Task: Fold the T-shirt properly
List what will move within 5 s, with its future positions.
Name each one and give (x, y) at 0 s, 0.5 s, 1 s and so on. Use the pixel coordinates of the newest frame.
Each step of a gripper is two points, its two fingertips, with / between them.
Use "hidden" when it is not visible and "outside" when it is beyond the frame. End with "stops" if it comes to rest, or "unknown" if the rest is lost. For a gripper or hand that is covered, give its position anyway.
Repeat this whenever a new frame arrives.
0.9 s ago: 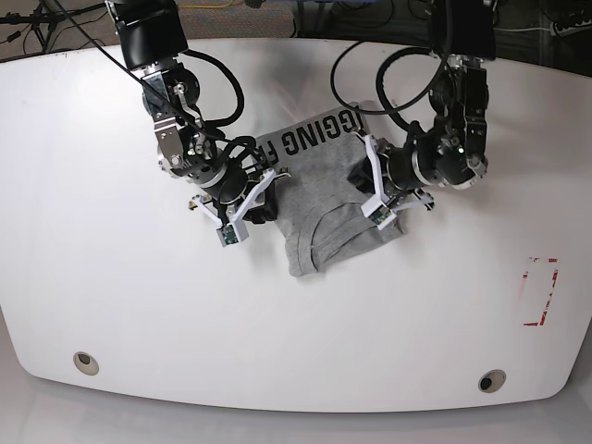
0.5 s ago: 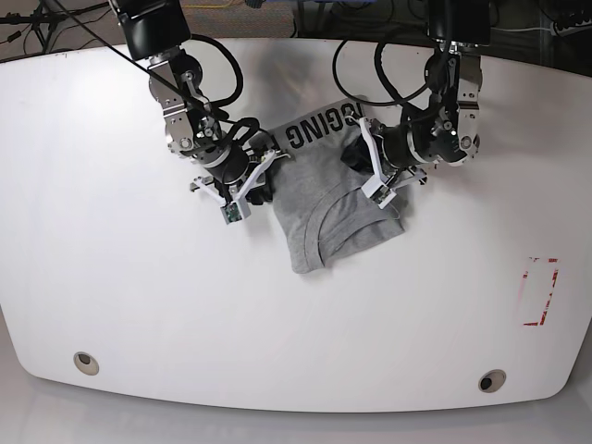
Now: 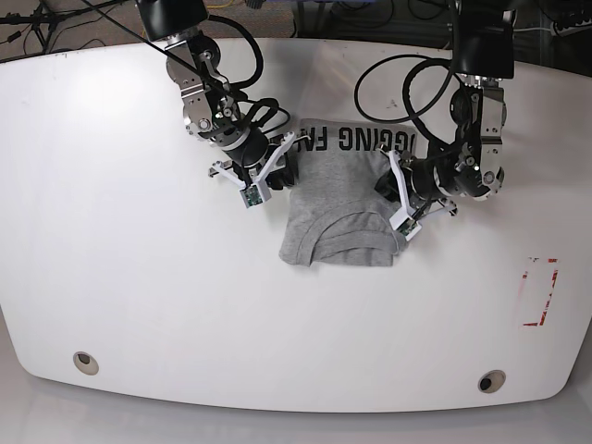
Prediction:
grey T-shirt with black lettering: (349, 192) (349, 192) (360, 198) (372, 205) (419, 210) (511, 198) (567, 177) (585, 166) (588, 163) stops
robot's left gripper: (382, 204)/(376, 199) (381, 253)/(375, 247) (358, 252)/(322, 237) (338, 221)/(306, 206) (408, 234)/(378, 222) (497, 222)/(469, 208) (571, 193)/(546, 180) outside/(570, 164) (584, 199)/(560, 181) (563, 225)/(536, 208) (524, 238)/(497, 226)
robot's right gripper: (289, 184)/(281, 187) (257, 202)/(248, 203) (193, 224)/(185, 225) (179, 216)/(170, 217) (170, 211)/(162, 212) (179, 207)/(170, 207) (195, 192)/(187, 193) (195, 192)/(187, 193) (194, 194)/(185, 195) (192, 205)/(183, 206) (188, 215)/(179, 217)

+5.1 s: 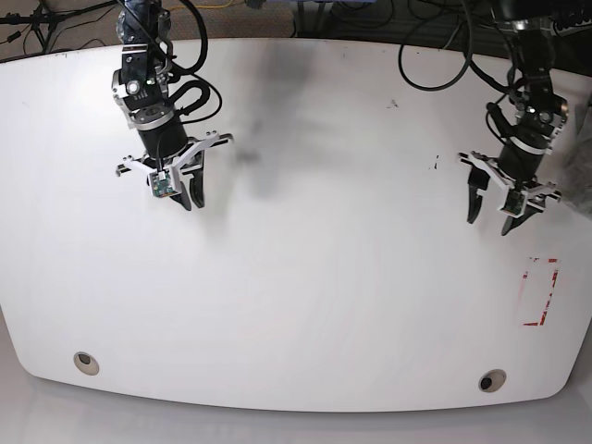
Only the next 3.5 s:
robot's left gripper: (511, 237)/(483, 226) (454, 197)/(425, 187) (437, 99)/(408, 88) (436, 29)/(410, 17) outside outside (433, 1)/outside (426, 7)/(403, 3)
robot's right gripper: (193, 210)/(184, 212) (182, 164)/(173, 166) (191, 84)/(182, 84) (197, 4)/(189, 5) outside outside outside outside

